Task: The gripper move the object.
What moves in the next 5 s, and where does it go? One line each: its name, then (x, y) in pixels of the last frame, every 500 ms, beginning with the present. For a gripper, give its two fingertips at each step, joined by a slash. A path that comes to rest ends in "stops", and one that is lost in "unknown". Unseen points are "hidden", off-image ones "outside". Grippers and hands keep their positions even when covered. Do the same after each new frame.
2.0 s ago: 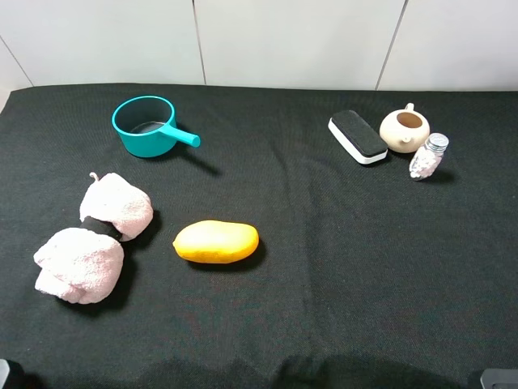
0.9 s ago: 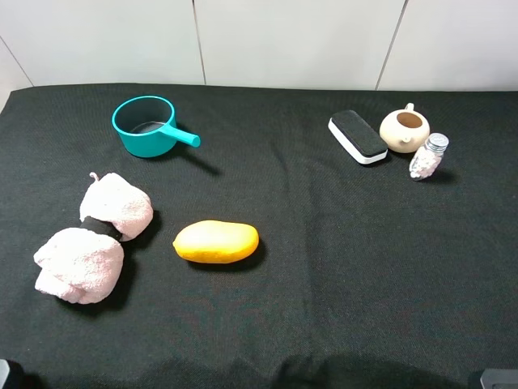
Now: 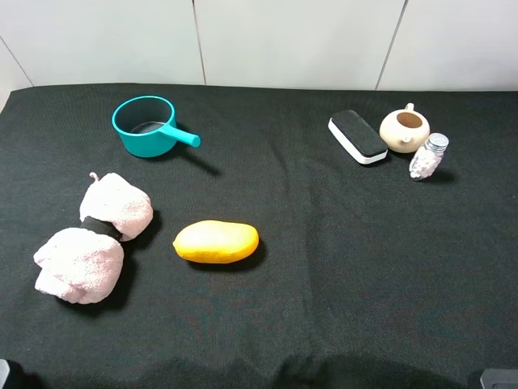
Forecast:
black robot gripper: outside outside outside outside outside (19, 199)/(58, 204) (54, 206)/(92, 212) (74, 215)/(111, 224) (87, 226)/(123, 237) stops

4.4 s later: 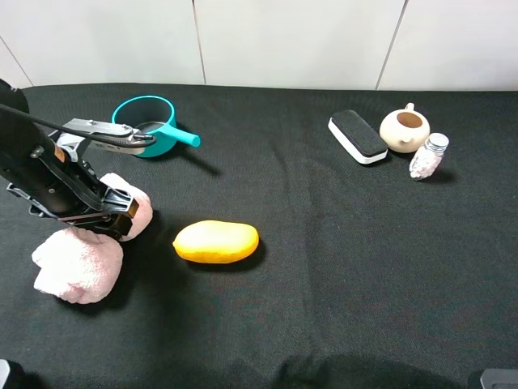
black robot gripper: (87, 226)/(123, 237) (87, 226)/(123, 237) (87, 226)/(123, 237) (86, 226)/(122, 237) (84, 225)/(121, 237) (85, 226)/(122, 238) (87, 228)/(124, 240) (94, 230)/(123, 240) (98, 230)/(121, 239) stops

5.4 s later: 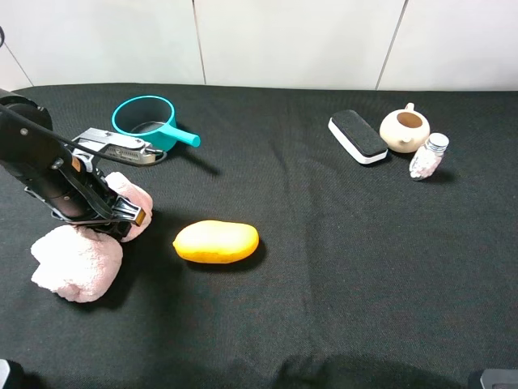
pink rolled towel with black band: (92, 237) (92, 236) (113, 181) (127, 147) (145, 119) (174, 112) (188, 102) (198, 93) (211, 90) (226, 97) (240, 105)
black robot gripper: (100, 230)/(121, 239) (100, 229)/(121, 238) (121, 176)/(142, 184) (136, 142)/(156, 150) (154, 114)/(174, 122) (183, 105)/(201, 112) (197, 95)/(214, 103) (207, 86)/(224, 93) (219, 83)/(236, 90) (234, 89)/(251, 97) (248, 98)/(265, 105)

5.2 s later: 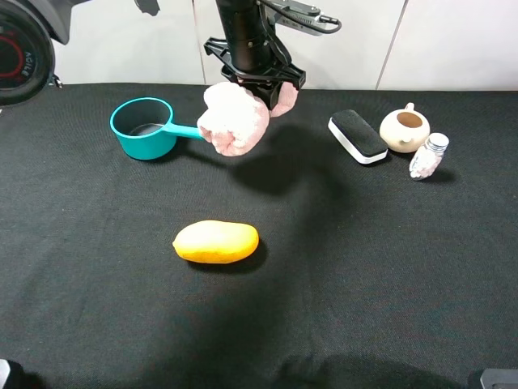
pink rolled towel with black band: (246, 109) (250, 112) (248, 123) (248, 135) (247, 141) (247, 145) stops
black robot gripper: (254, 102)/(271, 109) (259, 106)/(275, 113) (256, 118)/(273, 125) (255, 130)/(272, 138) (254, 138)/(271, 146) (253, 142)/(270, 150) (253, 141)/(270, 149) (250, 140)/(271, 150) (242, 138)/(272, 152) (238, 137)/(273, 154) (242, 112)/(280, 129)

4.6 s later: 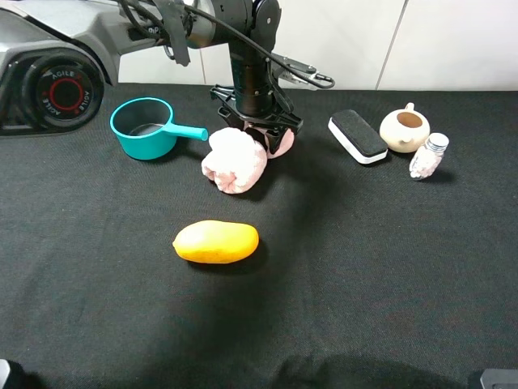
black robot gripper: (238, 137)/(274, 154) (243, 109)/(281, 125) (247, 81)/(289, 97) (239, 55)/(284, 72) (178, 37)/(228, 62) (104, 35)/(157, 66) (0, 88)/(44, 117) outside outside outside outside

